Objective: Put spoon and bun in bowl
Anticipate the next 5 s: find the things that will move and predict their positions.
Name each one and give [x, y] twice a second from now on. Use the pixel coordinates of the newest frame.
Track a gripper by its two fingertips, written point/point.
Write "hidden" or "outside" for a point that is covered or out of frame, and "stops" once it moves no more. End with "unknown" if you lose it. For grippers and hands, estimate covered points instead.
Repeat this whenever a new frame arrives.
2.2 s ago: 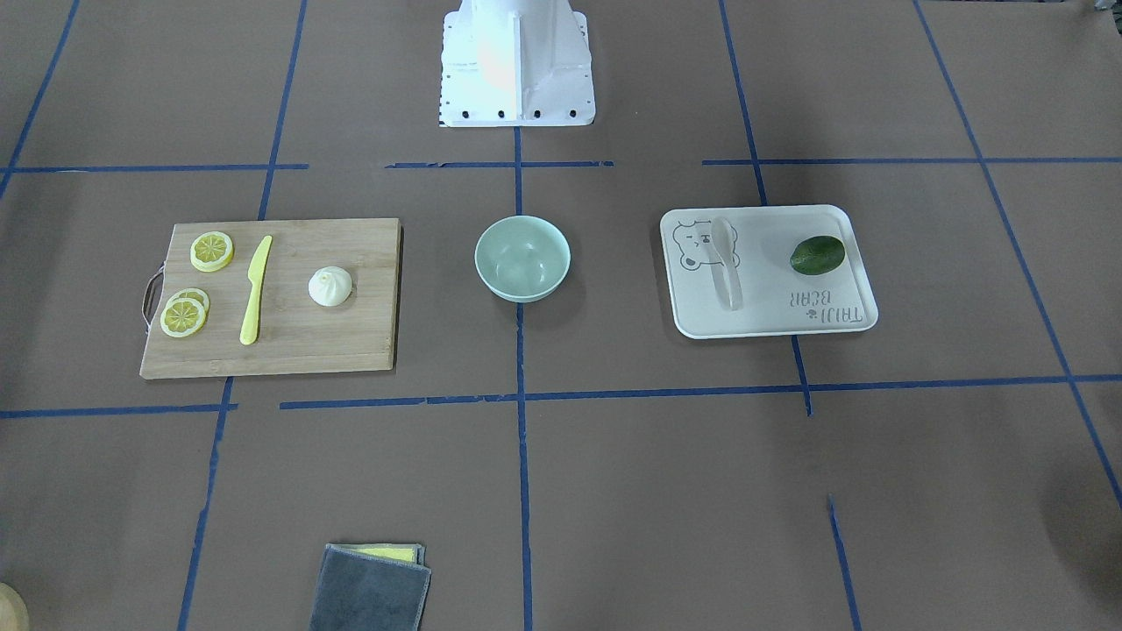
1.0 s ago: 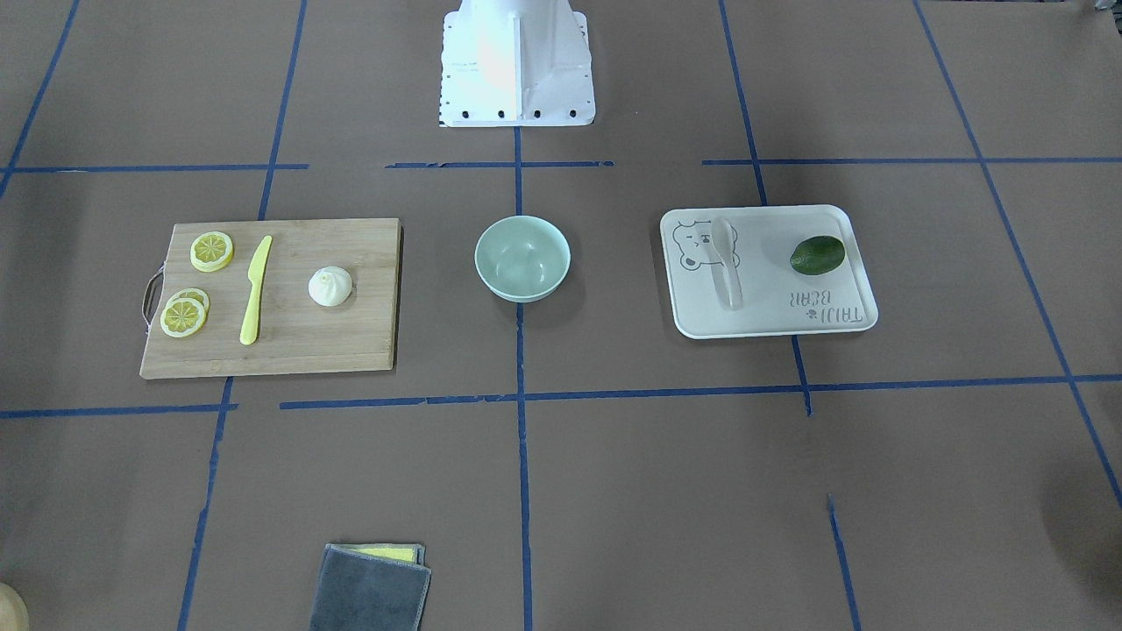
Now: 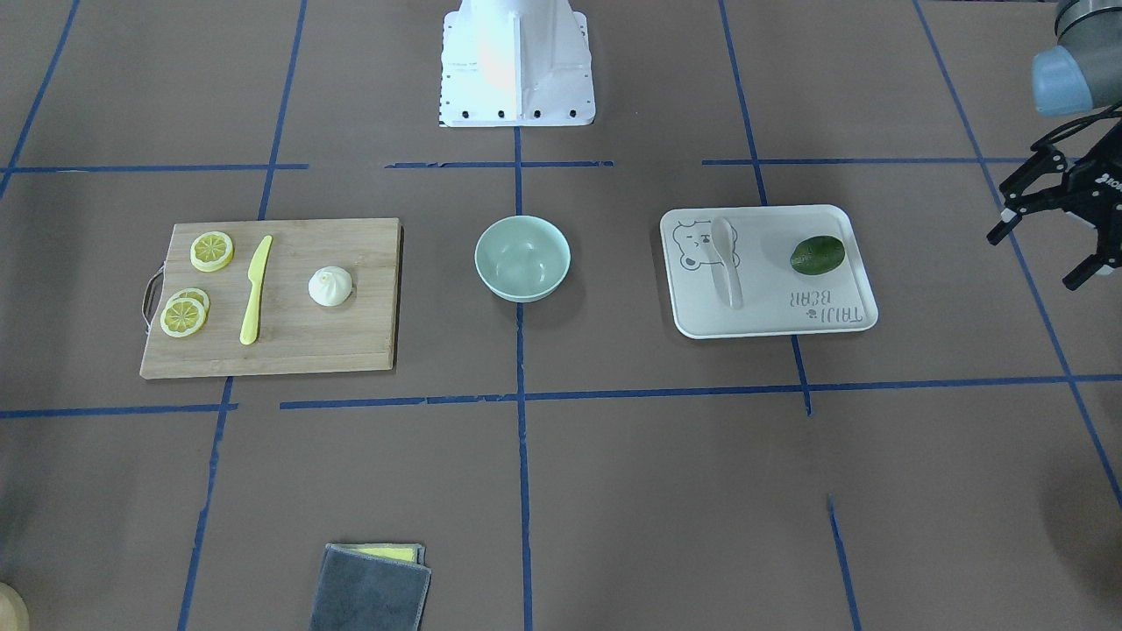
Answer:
white spoon: [726, 259] [726, 259] [726, 259] [726, 259] [726, 259] [726, 259] [726, 259] [705, 260] [654, 261] [606, 264] [565, 275]
robot's left gripper: [1067, 284]/[995, 243] [896, 299]/[831, 265] [816, 297]/[756, 283] [763, 290]/[713, 285] [753, 290]/[715, 288] [749, 289]/[713, 287] [735, 288]/[724, 288] [722, 287]/[711, 287] [656, 288]/[645, 289] [577, 289]/[566, 291] [558, 282]/[547, 285]

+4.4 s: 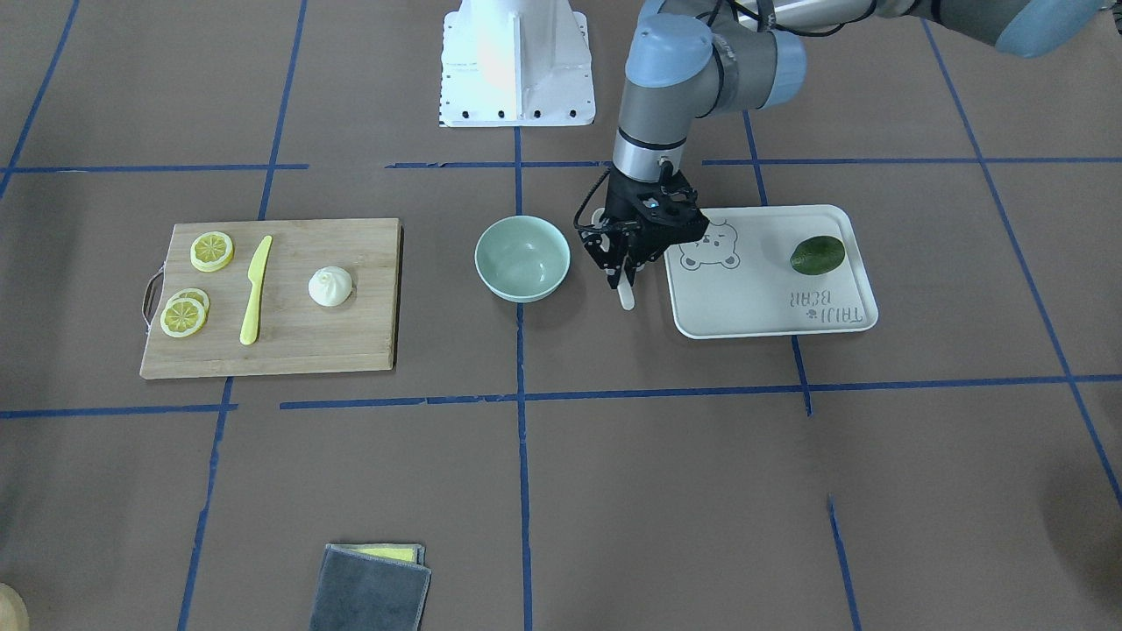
white spoon: [615, 261] [574, 272] [536, 282] stops
robot's left gripper: [591, 288]/[580, 290] [559, 284]/[548, 286] [574, 276]/[535, 283] [632, 270]/[566, 264] [866, 334]/[786, 306] outside/[1119, 277] outside outside stops
robot's right gripper: outside outside outside outside outside outside outside [213, 289]/[134, 311] [351, 296]/[284, 310] [358, 291]/[299, 303] [347, 285]/[312, 292]

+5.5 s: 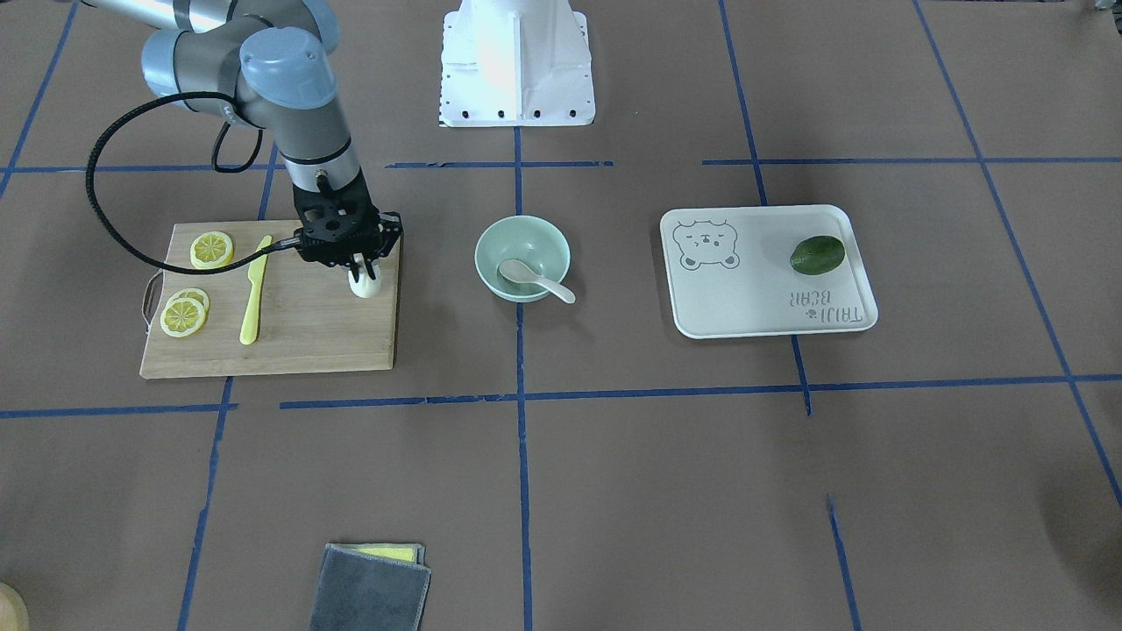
white bun: [365, 279] [439, 260] [482, 266] [518, 263] stops
robot's right gripper: [369, 279]/[358, 281] [476, 254]/[468, 255] [516, 257]/[497, 257] [535, 252]/[477, 256] [430, 291]/[354, 307] [130, 339]/[32, 380] outside outside outside stops

